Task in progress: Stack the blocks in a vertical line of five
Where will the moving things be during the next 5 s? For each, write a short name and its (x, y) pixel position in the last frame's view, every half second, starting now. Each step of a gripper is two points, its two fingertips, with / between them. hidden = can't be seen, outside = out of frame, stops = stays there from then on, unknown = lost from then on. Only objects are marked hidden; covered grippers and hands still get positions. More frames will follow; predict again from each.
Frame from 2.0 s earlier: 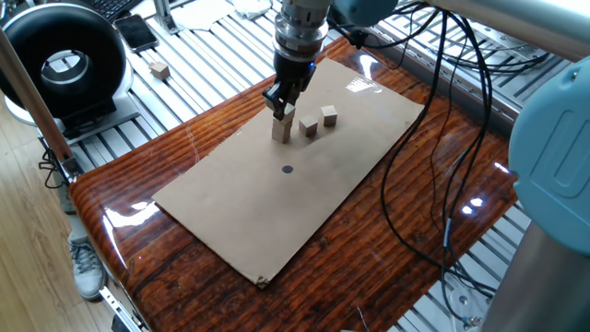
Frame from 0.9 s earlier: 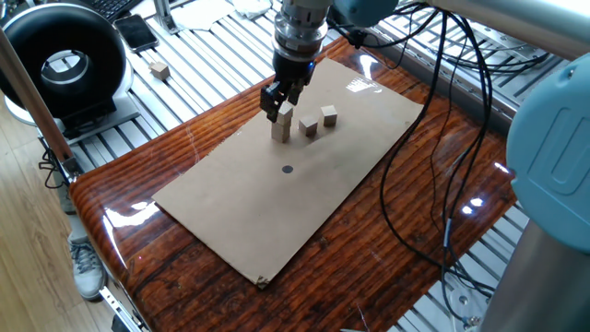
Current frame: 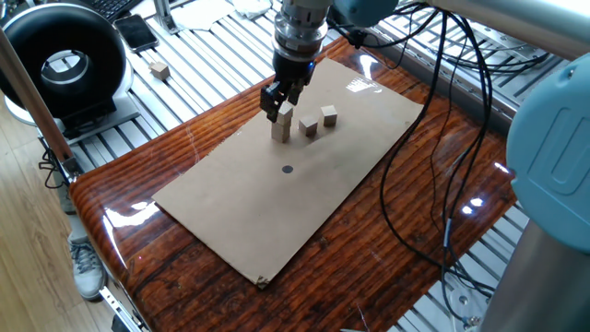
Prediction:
gripper: (270, 119)/(295, 99) (285, 111)/(307, 91) (312, 100)/(327, 78) (333, 103)/(340, 76) (325, 113)/(326, 87) (311, 118)/(309, 93) (309, 122)/(306, 97) (311, 128)/(308, 107) (308, 132)/(304, 111) (306, 134)/(302, 115) (306, 130)/(304, 120)

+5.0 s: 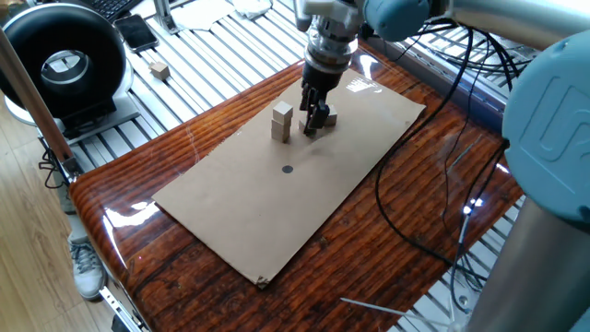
wooden cube block: (308, 126) (308, 126) (308, 126) (309, 113) (311, 97) (311, 97) (311, 97) (296, 99) (287, 100) stops
gripper: (306, 128)/(306, 121) (310, 123)/(310, 120) (317, 115)/(317, 115) (309, 104)/(309, 103) (303, 91)/(304, 91) (293, 88)/(294, 88) (284, 91)/(285, 91) (283, 94)/(283, 94) (281, 97)/(281, 97) stops

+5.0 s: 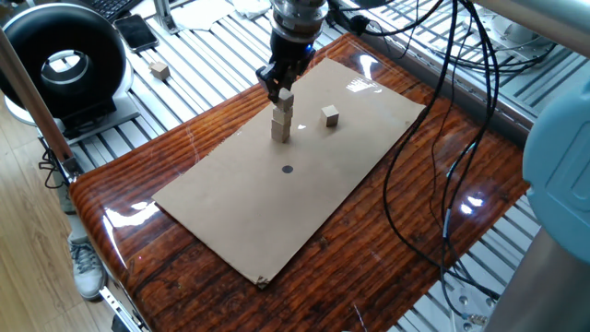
gripper: (278, 99)/(278, 99) (277, 101)/(283, 96) (274, 100)/(283, 94) (273, 101)/(282, 94) (271, 101)/(282, 94) (269, 103)/(284, 92) stops

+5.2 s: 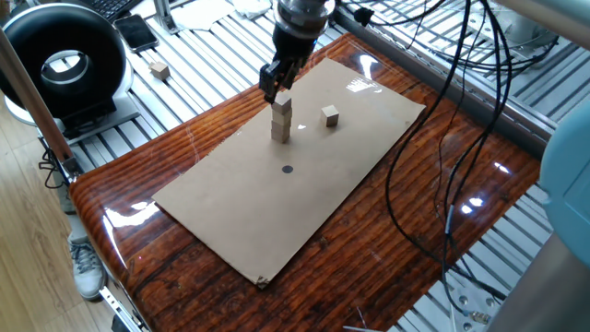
wooden cube block: (330, 116) (330, 116) (330, 116) (330, 116) (330, 116) (330, 116) (330, 116) (332, 108) (336, 97) (336, 97) (326, 79)
gripper: (268, 102)/(284, 89) (291, 84)/(302, 69) (316, 89)/(321, 67) (325, 113)/(324, 90) (326, 120)/(325, 109) (328, 117)/(328, 116) (330, 97)/(330, 97) (313, 78)/(313, 77) (314, 55)/(314, 55) (302, 50)/(302, 50) (289, 58)/(289, 57)

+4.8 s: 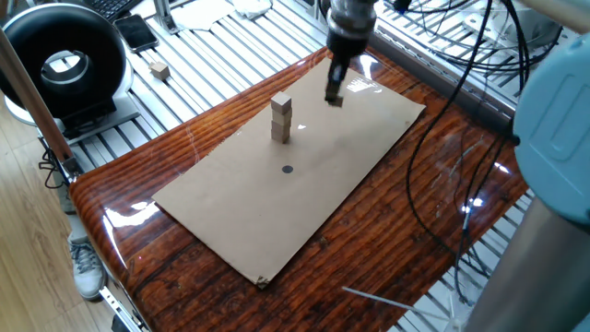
wooden cube block: (336, 97) (312, 53) (312, 53) (306, 59) (291, 75) (289, 77) (285, 80) (283, 84) (283, 84) (283, 84) (280, 90)
gripper: (297, 51)/(298, 51) (288, 60)/(288, 60) (288, 68)/(288, 68) (284, 75)/(284, 75) (283, 75)/(284, 74) (280, 77)/(280, 77) (277, 79)/(277, 79) (277, 82)/(277, 82) (276, 85)/(277, 85) stops

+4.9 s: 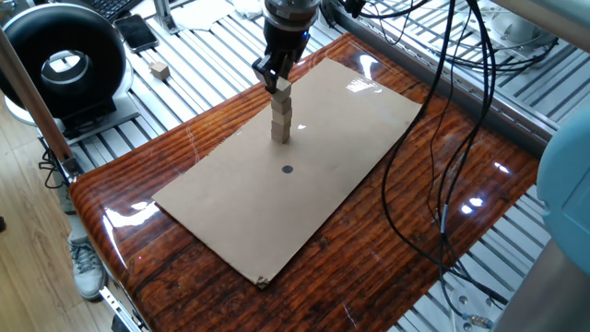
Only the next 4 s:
gripper: (275, 87)/(276, 87) (276, 88)/(276, 87) (275, 90)/(278, 87) (274, 91)/(279, 86) (272, 94)/(282, 85) (269, 95)/(283, 83) (265, 96)/(283, 81) (268, 78)/(277, 71) (274, 51)/(275, 51)

